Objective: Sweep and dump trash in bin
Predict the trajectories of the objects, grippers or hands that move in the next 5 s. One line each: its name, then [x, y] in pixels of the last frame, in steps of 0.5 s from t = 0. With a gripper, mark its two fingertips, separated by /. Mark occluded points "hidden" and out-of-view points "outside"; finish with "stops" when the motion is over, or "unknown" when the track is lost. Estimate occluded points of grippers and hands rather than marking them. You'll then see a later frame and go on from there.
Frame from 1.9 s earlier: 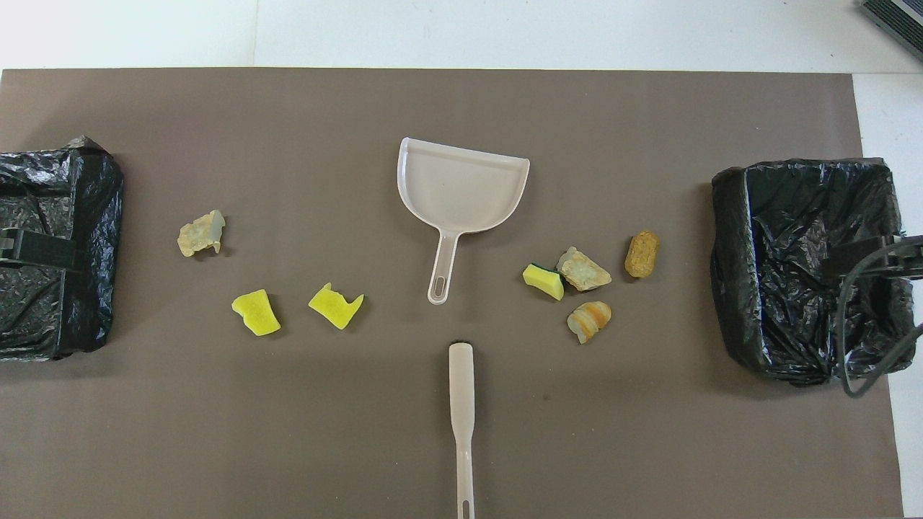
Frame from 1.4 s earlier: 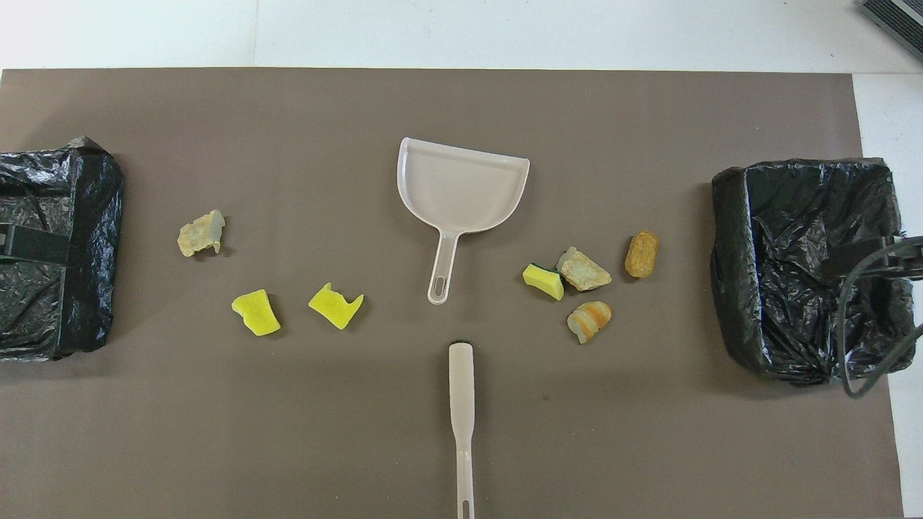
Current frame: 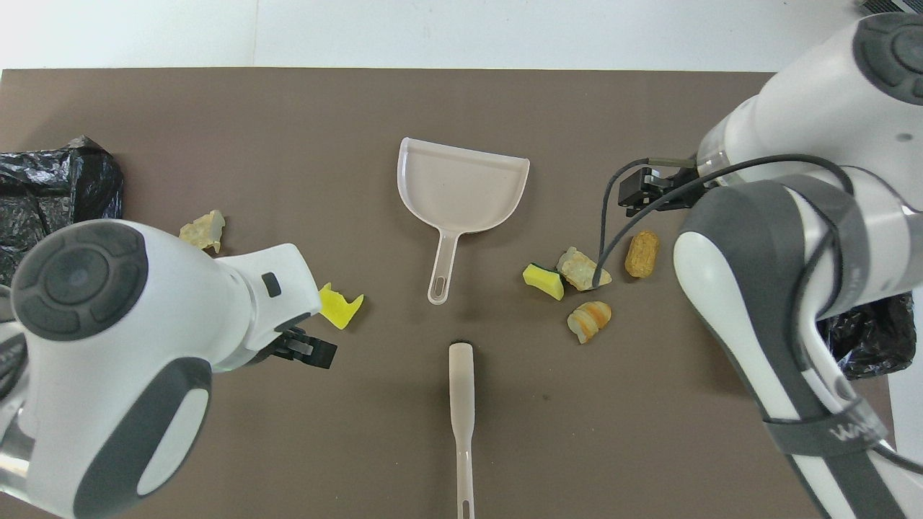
beige dustpan: [461, 205] [461, 205] [461, 205] [461, 205] [461, 205] [468, 199] [500, 174] [550, 176] [573, 198] [540, 247] [499, 269]
beige hand brush: [461, 430] [461, 430] [461, 430] [461, 430] [461, 430] [460, 431] [465, 432] [421, 410] [334, 367] [199, 287] [159, 243]
robot's left gripper: [314, 346]/[248, 323] [394, 412]/[334, 387] [477, 468]/[422, 452] [490, 466]/[436, 451] [480, 462]/[444, 451] [478, 460]/[447, 450] [470, 456]/[456, 452] [450, 450]/[435, 447] [311, 375]/[295, 371] [186, 304]/[172, 297] [135, 233]/[122, 224]
robot's right gripper: [706, 219]/[637, 210] [560, 242]/[505, 221] [482, 270]/[429, 254] [463, 282]/[414, 271] [462, 276]/[419, 266] [450, 268]/[433, 264] [504, 245]/[485, 243] [623, 248]/[605, 254] [666, 250]/[656, 266] [631, 256]/[628, 274] [563, 291]/[560, 309]

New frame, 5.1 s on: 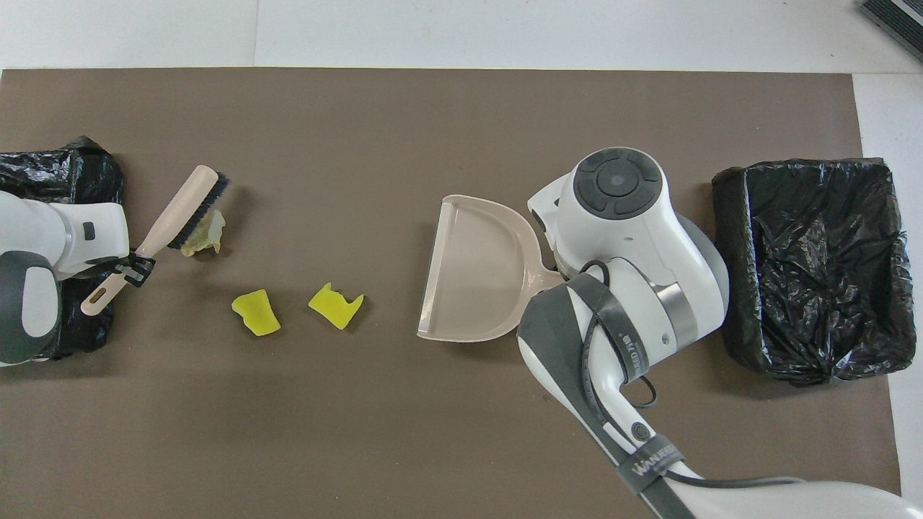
beige dustpan: [495, 271] [457, 291] [450, 302] [445, 312] [444, 314] [444, 315] [445, 319] [455, 322] [456, 327] [456, 327] [463, 322]
beige hand brush: [156, 239] [123, 200] [158, 263] [201, 321] [253, 338] [322, 360] [377, 373] [328, 389] [302, 445] [324, 450] [391, 404]
pale bread piece with orange stripes: [202, 234] [202, 234] [228, 261] [262, 286] [305, 295] [364, 325] [418, 344] [434, 350] [434, 354] [434, 355] [443, 351]
squarish yellow sponge piece: [255, 311] [255, 311] [263, 316] [280, 327] [308, 346] [343, 373] [354, 383] [355, 383] [355, 383] [355, 383] [401, 332]
notched yellow sponge piece: [336, 306] [336, 306] [336, 306] [336, 306] [351, 313] [389, 347] [447, 351] [468, 348] [471, 350] [472, 350] [479, 346]
robot's left gripper: [131, 227]/[118, 217] [99, 236]/[87, 226] [135, 298]/[125, 288] [194, 345]/[182, 337] [280, 364]/[267, 360] [358, 390]/[345, 386] [393, 396]/[379, 394] [325, 414]/[308, 414] [315, 463]/[298, 469] [388, 463]/[374, 472] [419, 412]/[405, 416]
robot's right gripper: [559, 293]/[556, 311] [523, 310]/[519, 327] [523, 312]/[520, 330] [523, 314]/[520, 331] [523, 312]/[522, 330] [525, 313]/[524, 330] [525, 309]/[525, 327] [534, 298]/[536, 316] [533, 300]/[536, 317] [539, 295]/[543, 312] [542, 293]/[545, 310]

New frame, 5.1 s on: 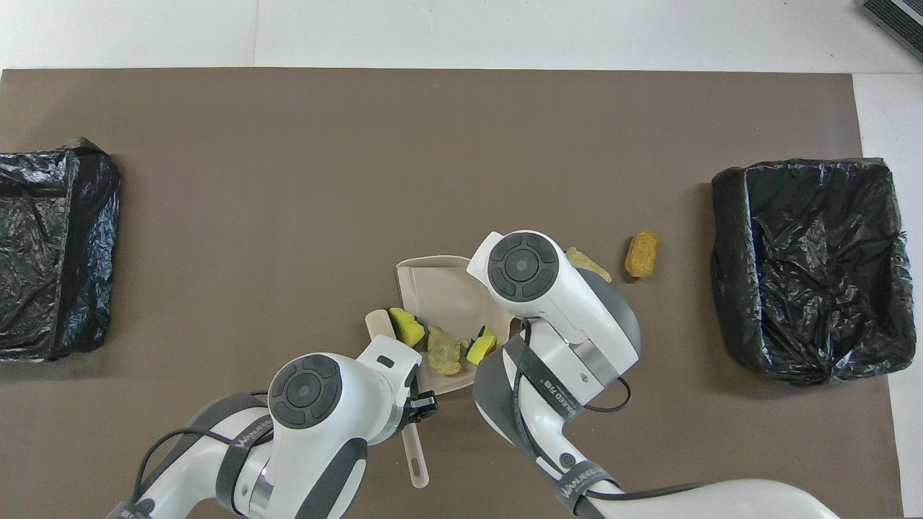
beige dustpan: [464, 321] [466, 320] [467, 319] [479, 307] [521, 267] [682, 240] [815, 225] [881, 242] [909, 264] [904, 270] [901, 271]
beige hand brush: [398, 399] [423, 384] [427, 373] [413, 361] [362, 366] [388, 402] [407, 427] stops
pale bread piece with orange stripes: [444, 350] [458, 351] [462, 342] [452, 332] [481, 291] [638, 267] [769, 254] [837, 271] [871, 295] [827, 311] [815, 314]
squarish yellow sponge piece: [407, 326] [451, 312] [468, 302] [474, 277] [513, 238] [678, 216] [814, 204] [880, 217] [906, 236] [888, 243] [881, 246]
notched yellow sponge piece: [480, 346] [489, 343] [488, 343] [491, 338] [522, 303] [680, 286] [812, 277] [881, 289] [911, 299] [869, 297] [854, 299]
robot's left gripper: [421, 410]/[407, 413] [443, 398]/[428, 397] [436, 388]/[420, 389] [400, 370]/[384, 370] [371, 386]/[354, 385] [418, 441]/[402, 440] [419, 448]/[404, 448] [428, 438]/[391, 440] [403, 365]/[344, 366] [313, 293]/[253, 285] [195, 257]/[130, 249]
robot's right gripper: [542, 293]/[546, 310] [545, 292]/[548, 309] [552, 288]/[555, 306] [562, 285]/[564, 302] [593, 261]/[593, 279] [757, 233]/[755, 253] outside outside outside outside outside

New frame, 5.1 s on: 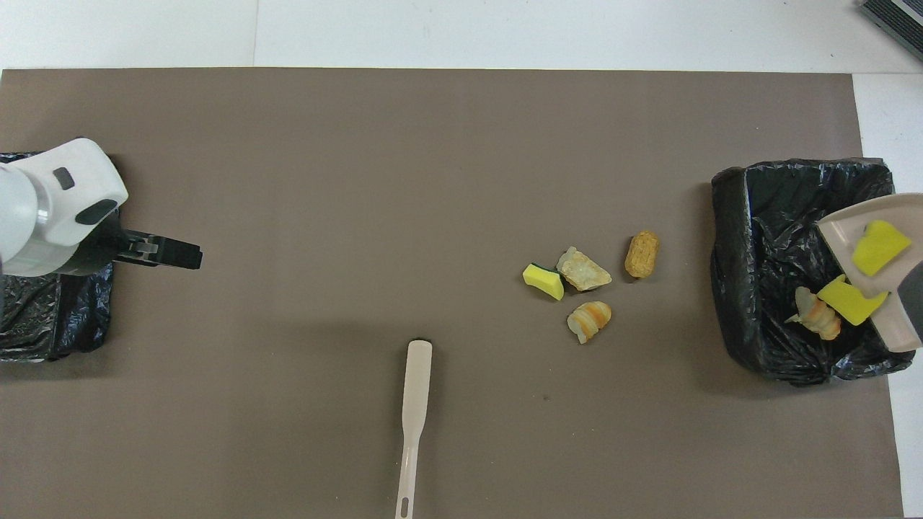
beige dustpan: [900, 271] [904, 268] [903, 272] [902, 284] [898, 312] [781, 282] [636, 237] [518, 206] [451, 200] [435, 202] [431, 212]
squarish yellow sponge piece: [880, 247] [882, 247] [856, 253] [849, 264] hidden hidden hidden [858, 257] stops
robot's left gripper: [164, 254]/[96, 248] [104, 271]/[26, 277] [104, 272]/[25, 278] [101, 282]/[20, 281] [96, 284]/[14, 282] [92, 284]/[10, 283] [92, 284]/[10, 283] [92, 284]/[10, 283] [92, 284]/[10, 283] [92, 284]/[10, 283] [104, 277]/[23, 274]
robot's right gripper: outside outside outside outside outside [909, 308]/[900, 332] [700, 324]/[680, 335] [539, 282]/[518, 283] [439, 269]/[421, 267] [427, 275]/[409, 273] [445, 270]/[389, 265]

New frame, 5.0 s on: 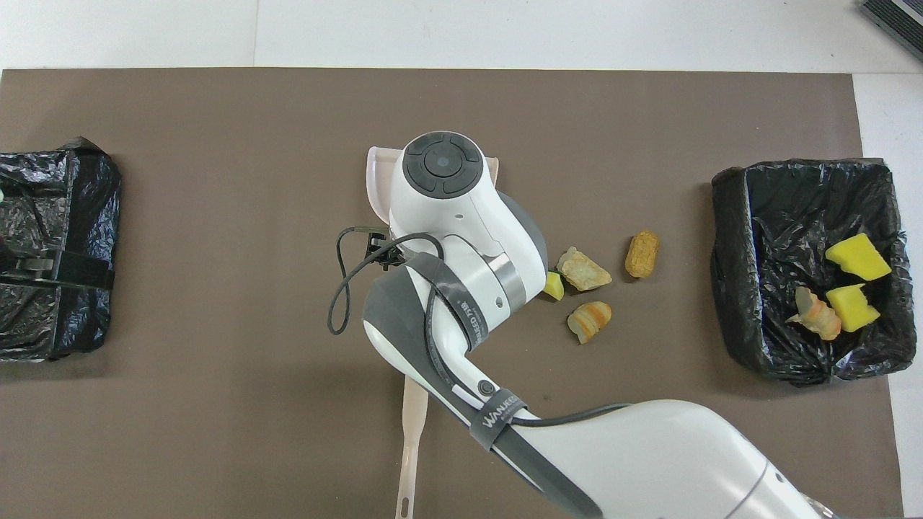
beige dustpan: [431, 212] [431, 212] [431, 212] [431, 212] [431, 212] [431, 212] [444, 208] [406, 173] [380, 167] [399, 209] [429, 249]
beige hand brush: [412, 430] [412, 430] [412, 430] [412, 430] [412, 430] [412, 430] [461, 421] [560, 387] [643, 326] [681, 293] [645, 310]
golden brown nugget: [642, 254] [642, 254] [642, 254] [642, 254] [642, 254] [642, 254] [642, 254] [642, 254] [642, 254] [635, 257] [609, 269]
robot's left gripper: [103, 280]/[21, 276] [185, 232]/[115, 225] [314, 187]/[254, 180] [414, 202]/[360, 190] [439, 265]/[387, 251] [437, 282]/[393, 272] [428, 282]/[410, 278] [373, 243]/[356, 236] [300, 220]/[291, 204] [310, 235]/[308, 216] [342, 253]/[342, 234]
robot's right gripper: [444, 270]/[390, 264] [472, 324]/[406, 319] [464, 452]/[401, 451] [440, 473]/[384, 468] [418, 471]/[390, 468] [410, 468]/[395, 467] [469, 460]/[452, 459] [576, 427]/[559, 428] [677, 345]/[660, 351] [719, 309]/[703, 315] [657, 341]/[641, 345]

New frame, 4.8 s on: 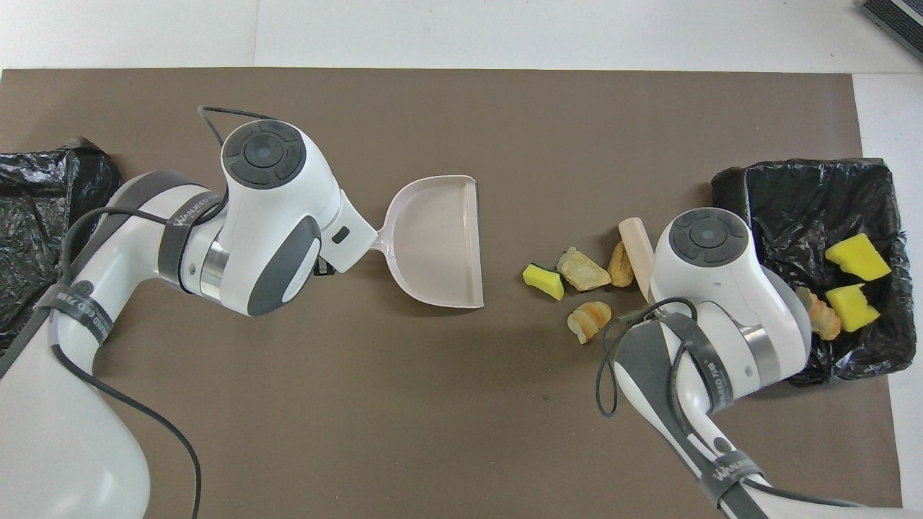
beige dustpan: [421, 241] [444, 264] [459, 279] [457, 275] [448, 268] [409, 258] [380, 264] [399, 288] [427, 305] [436, 304] [427, 292]
beige hand brush: [659, 304] [616, 322] [566, 337] [536, 336] [567, 351] [588, 379] [553, 384] [511, 386] [467, 381] [469, 382] [501, 392]
narrow yellow-green sponge piece: [544, 281] [519, 273] [482, 264] [451, 255] [438, 248] [399, 235] [371, 237] [390, 260] [416, 273] [422, 271] [411, 262]
pale wedge-shaped food piece: [583, 270] [553, 271] [513, 269] [484, 265] [473, 259] [433, 249] [401, 254] [422, 279] [440, 286] [443, 282] [433, 272]
golden brown nugget: [623, 264] [583, 278] [532, 295] [492, 304] [477, 298] [437, 287] [404, 293] [422, 318] [427, 323] [427, 316] [418, 305]
small striped croissant: [588, 320] [573, 329] [555, 336] hidden hidden [541, 338] [522, 341] [487, 345] [452, 346] [446, 341] [443, 331]
robot's left gripper: [334, 248]/[333, 229] [362, 273]/[363, 254] [373, 287]/[373, 268] [374, 286]/[374, 267] [369, 284]/[368, 266] [310, 257]/[310, 239] [288, 260]/[290, 241] [314, 287]/[317, 268] [348, 313]/[349, 294] [350, 315]/[350, 296] [335, 305]/[334, 287]
robot's right gripper: [682, 330]/[667, 334] [623, 355]/[608, 358] [579, 374]/[565, 375] [534, 371]/[519, 372] [585, 385]/[568, 385] [599, 417]/[584, 417] [562, 419]/[547, 419] [508, 425]/[494, 423] [451, 423]/[437, 419] [462, 425]/[448, 423] [522, 434]/[504, 436]

